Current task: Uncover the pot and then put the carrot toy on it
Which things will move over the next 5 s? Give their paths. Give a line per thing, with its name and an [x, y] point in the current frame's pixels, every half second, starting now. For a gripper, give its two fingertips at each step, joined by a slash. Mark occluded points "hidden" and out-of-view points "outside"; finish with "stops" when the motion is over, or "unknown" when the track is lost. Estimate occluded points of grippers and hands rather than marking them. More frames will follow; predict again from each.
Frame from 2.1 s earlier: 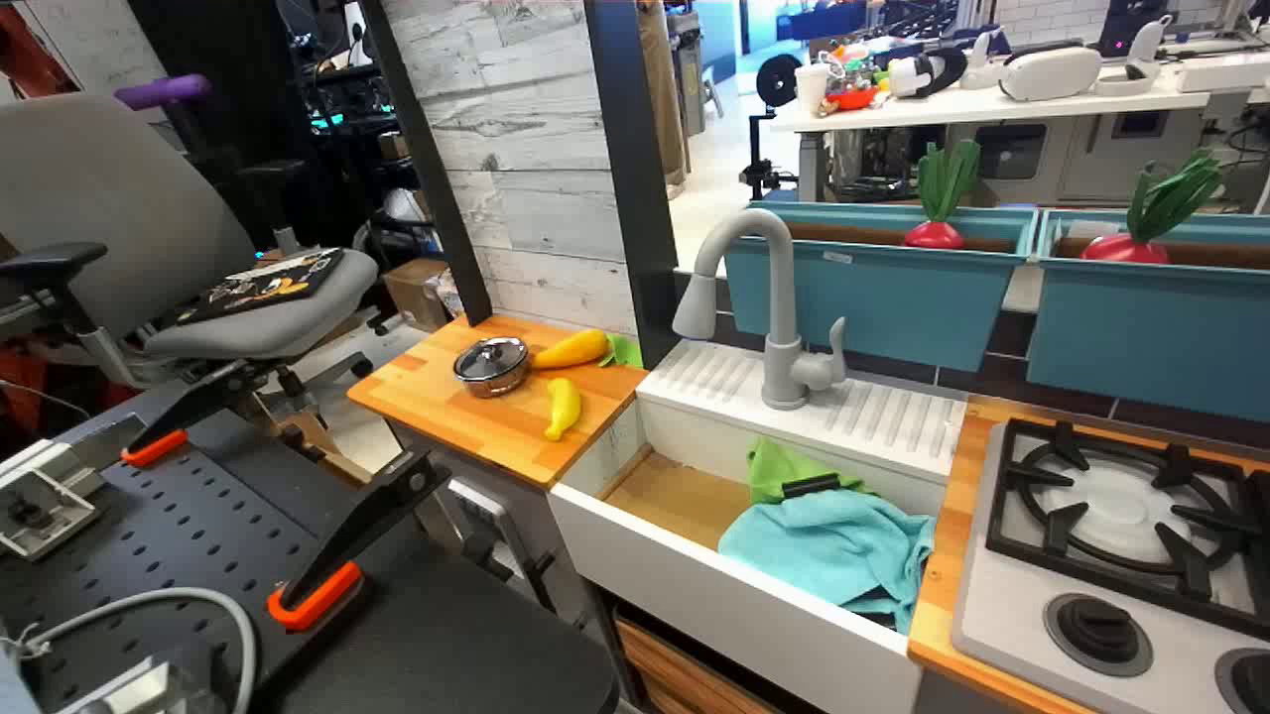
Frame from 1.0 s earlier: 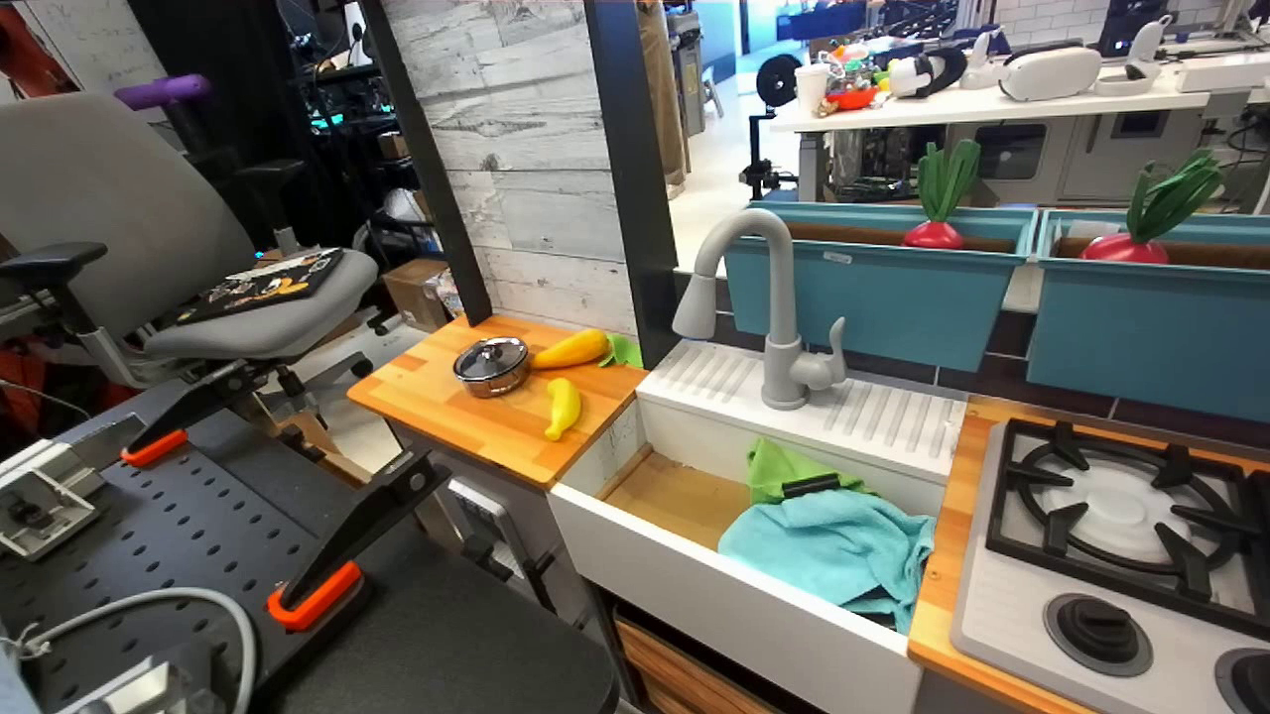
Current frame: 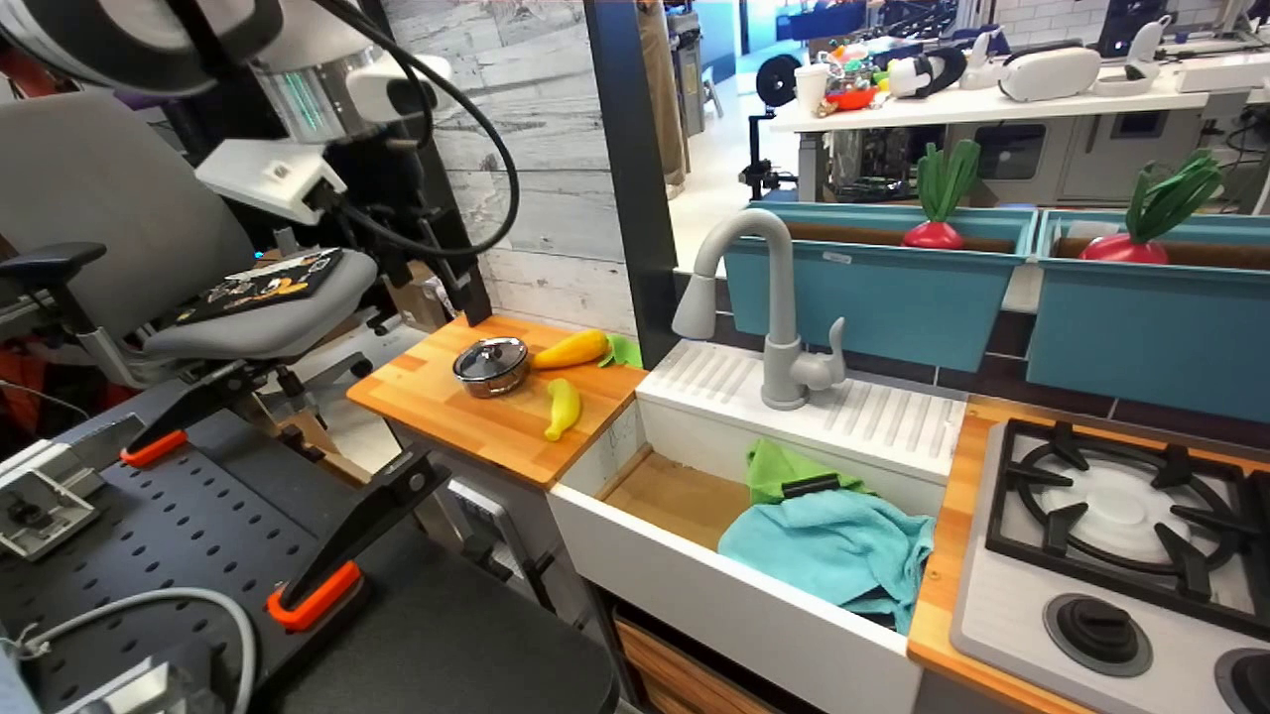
steel pot lid: [488, 357] [488, 357] [488, 357] [488, 357] [488, 357] [488, 357] [488, 357] [490, 357] [473, 354] [444, 357] [427, 366]
gripper: [463, 304]/[407, 285] [512, 347]/[460, 323] [521, 368]/[471, 346] [510, 366]/[460, 351] [511, 361]/[460, 349] [513, 358]/[464, 347] [500, 359]/[487, 357] [495, 354]/[494, 353] [472, 351]/[472, 351] [442, 355]/[441, 355] [424, 363]/[424, 363]

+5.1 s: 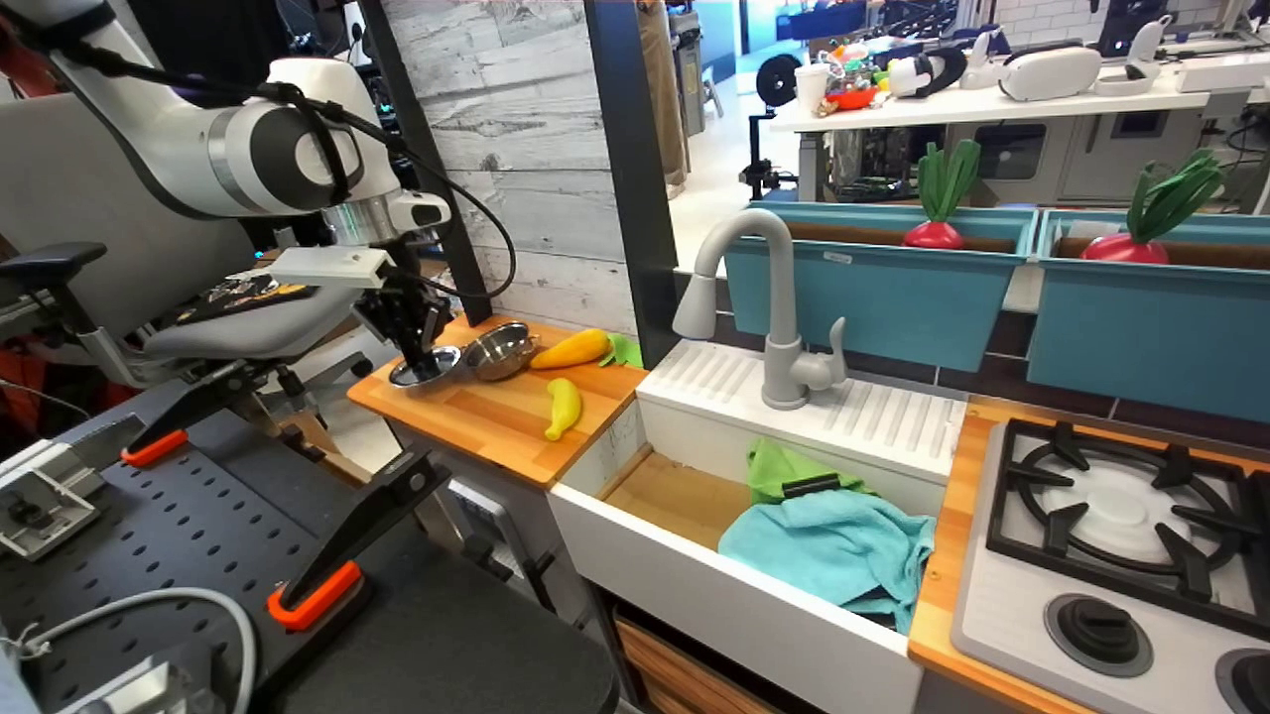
gripper: [423, 364]/[423, 364] [419, 371]/[418, 371] [422, 386]/[421, 386] [435, 384]/[418, 383] [452, 377]/[400, 373] [455, 350]/[402, 348] [512, 313]/[456, 320] [590, 322]/[522, 345] [590, 349]/[524, 369] [577, 360]/[522, 354] [583, 333]/[541, 309]

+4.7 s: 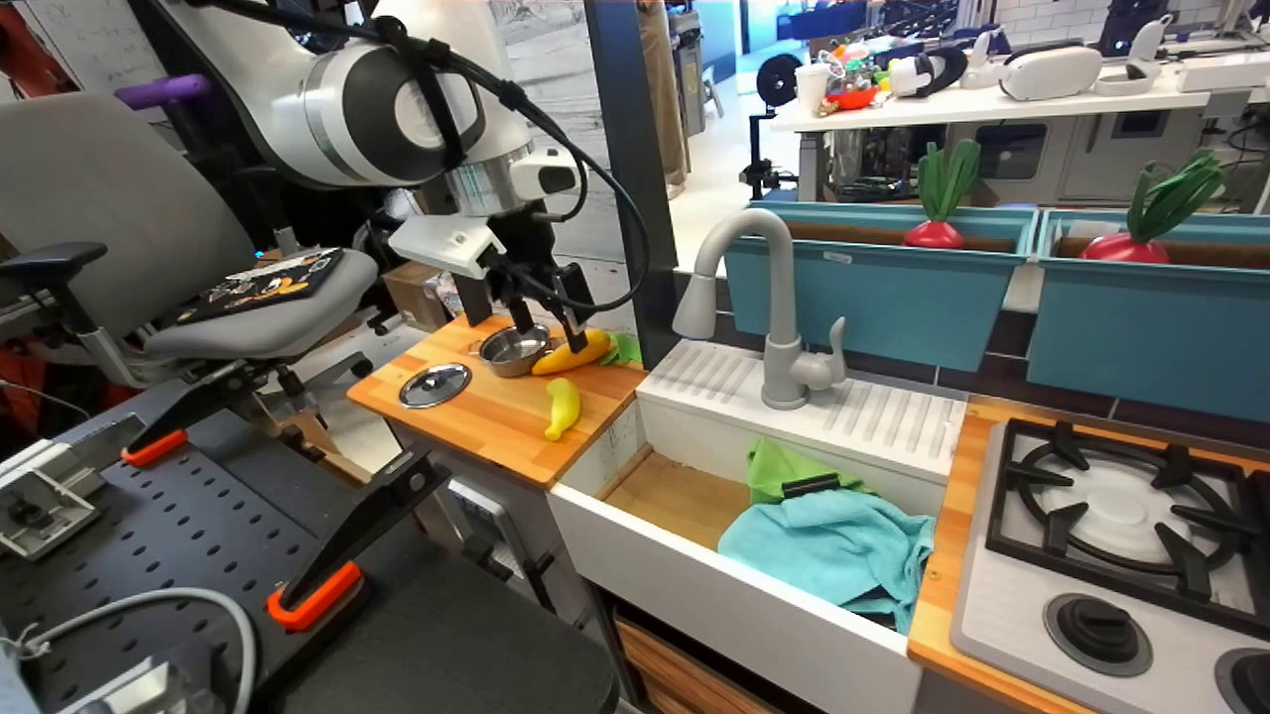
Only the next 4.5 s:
orange carrot toy: [583, 351] [583, 351] [583, 351] [585, 352] [586, 355] [562, 344] [538, 333] [521, 328] [519, 337] [516, 346]
gripper: [577, 350]/[528, 333] [592, 329]/[553, 302] [607, 354]/[571, 323] [606, 365]/[572, 336] [598, 359]/[588, 351] [587, 351]/[587, 351] [543, 325]/[543, 325] [520, 321]/[520, 321] [515, 342]/[512, 340] [521, 356]/[490, 339]

